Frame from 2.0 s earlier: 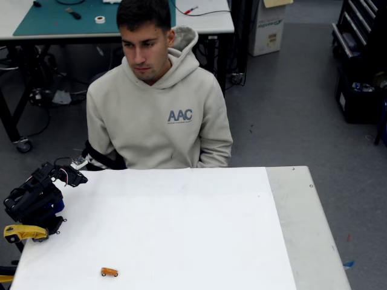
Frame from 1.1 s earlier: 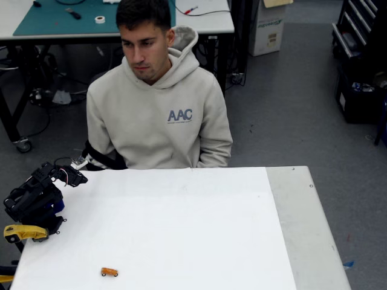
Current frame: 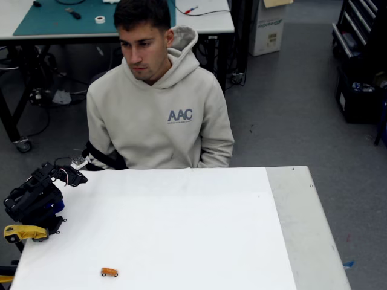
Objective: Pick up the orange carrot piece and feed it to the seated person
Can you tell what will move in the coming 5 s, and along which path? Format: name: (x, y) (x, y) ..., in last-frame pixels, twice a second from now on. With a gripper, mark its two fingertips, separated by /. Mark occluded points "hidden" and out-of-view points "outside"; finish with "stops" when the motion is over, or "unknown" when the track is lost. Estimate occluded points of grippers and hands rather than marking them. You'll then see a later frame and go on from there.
gripper: (87, 181)/(87, 181) (87, 181)/(87, 181) (87, 181)/(87, 181) (87, 181)/(87, 181) (89, 184)/(89, 184) (107, 185)/(107, 185) (117, 205)/(117, 205) (118, 227)/(118, 227) (112, 249)/(112, 249) (106, 263)/(106, 263) (106, 263)/(106, 263)

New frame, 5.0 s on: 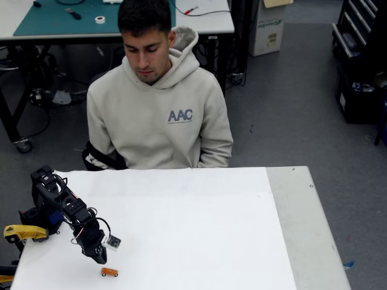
orange carrot piece: (109, 272) (109, 272) (109, 272) (109, 272) (110, 271) (111, 271) (120, 264) (152, 229) (169, 172) (169, 136) (158, 114)
gripper: (106, 263)/(106, 263) (110, 266)/(106, 275) (109, 268)/(102, 284) (108, 269)/(102, 286) (107, 269)/(106, 273) (107, 269)/(105, 272) (117, 267)/(116, 270) (155, 231)/(154, 233) (176, 170)/(177, 170) (170, 125)/(171, 123) (151, 87)/(150, 85)

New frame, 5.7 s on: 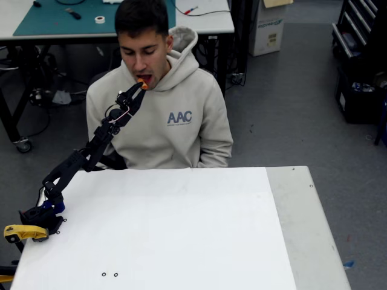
orange carrot piece: (142, 84) (144, 86) (145, 85) (145, 84) (146, 82) (147, 81) (147, 80) stops
gripper: (147, 85)/(145, 83) (148, 85)/(147, 84) (150, 87)/(148, 85) (150, 87)/(140, 78) (165, 100)/(157, 92) (168, 105)/(166, 103) (172, 109)/(172, 109) (164, 111)/(164, 111) (145, 134)/(145, 134) (120, 144)/(120, 144) (110, 157)/(110, 157)

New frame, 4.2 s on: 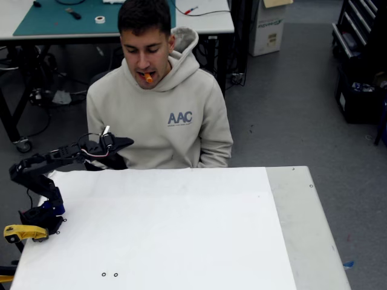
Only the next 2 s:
gripper: (135, 141)/(135, 141) (114, 150)/(114, 150) (109, 162)/(109, 162) (97, 177)/(97, 177) (88, 183)/(88, 183)

